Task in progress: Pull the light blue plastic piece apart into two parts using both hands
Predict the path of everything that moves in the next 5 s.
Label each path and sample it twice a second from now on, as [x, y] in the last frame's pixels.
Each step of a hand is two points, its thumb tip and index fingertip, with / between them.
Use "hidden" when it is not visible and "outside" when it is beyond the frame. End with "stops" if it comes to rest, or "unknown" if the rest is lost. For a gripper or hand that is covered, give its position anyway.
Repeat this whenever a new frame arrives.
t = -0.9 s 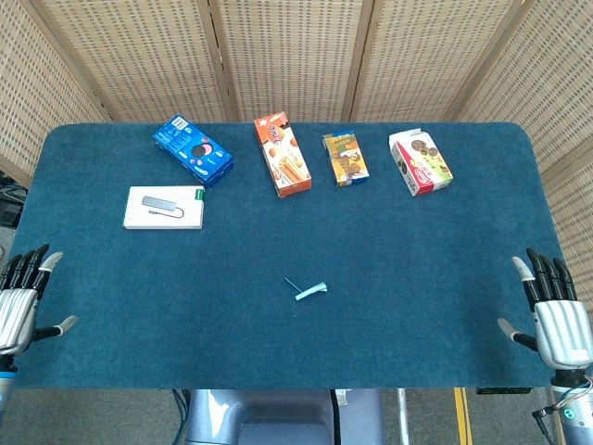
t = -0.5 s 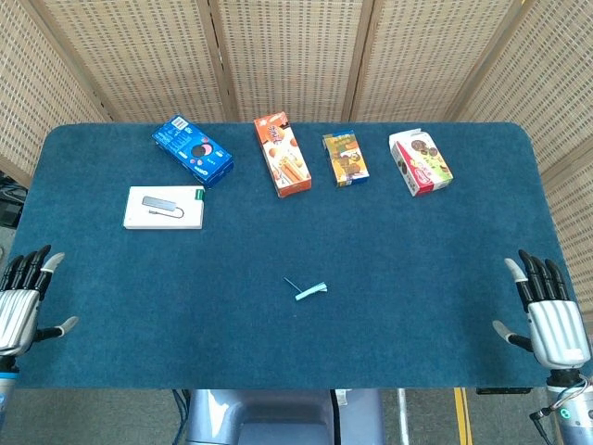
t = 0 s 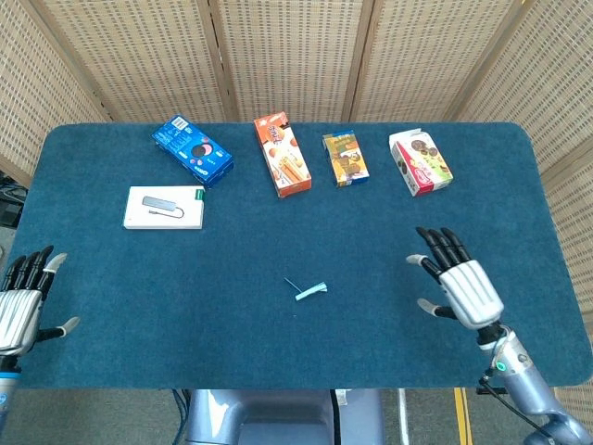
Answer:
light blue plastic piece: [311, 291] [311, 291] [311, 291] [311, 291] [311, 291] [311, 291] [309, 292] [301, 292] [292, 290] [282, 288] [281, 286]
thin light blue strip: [293, 285] [293, 285] [293, 285] [293, 285] [293, 285] [293, 285] [291, 289] [282, 290] [273, 284] [262, 282] [261, 280]
left robot hand: [79, 319]/[66, 255] [80, 316]/[68, 252] [81, 315]/[69, 251] [80, 315]/[68, 251] [80, 315]/[69, 251] [81, 315]/[69, 252] [82, 315]/[69, 252] [120, 300]/[121, 244] [188, 289]/[196, 264] [232, 283]/[242, 262] [254, 288]/[265, 269]
right robot hand: [419, 301]/[408, 259] [351, 298]/[331, 265] [317, 297]/[302, 272] [318, 295]/[305, 275] [321, 295]/[309, 278] [318, 293]/[311, 283] [314, 293]/[309, 285] [308, 293]/[303, 285] [300, 291]/[295, 282] [289, 289]/[284, 281] [288, 286]/[283, 277]

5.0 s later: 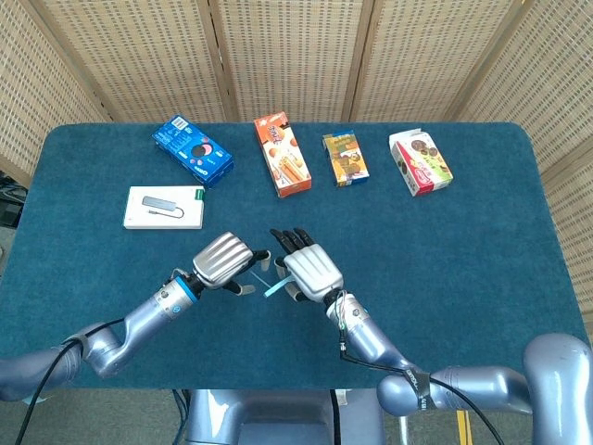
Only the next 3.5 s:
light blue plastic piece: [281, 286] [285, 282] [288, 280] [291, 277] [306, 268] [319, 269] [329, 281] [331, 283]
thin light blue strip: [261, 280] [266, 276] [266, 275] [265, 274] [245, 264] [215, 259] [203, 268] [202, 271]
left robot hand: [254, 288]/[265, 269] [259, 281]/[264, 270] [263, 276]/[266, 271] [263, 274]/[265, 270] [241, 265]/[241, 261] [208, 260]/[209, 256] [181, 270]/[197, 228] [122, 276]/[120, 213]
right robot hand: [288, 286]/[283, 277] [293, 284]/[288, 274] [296, 281]/[291, 273] [299, 279]/[294, 271] [313, 270]/[309, 262] [326, 271]/[322, 263] [327, 286]/[310, 239] [386, 276]/[378, 215]

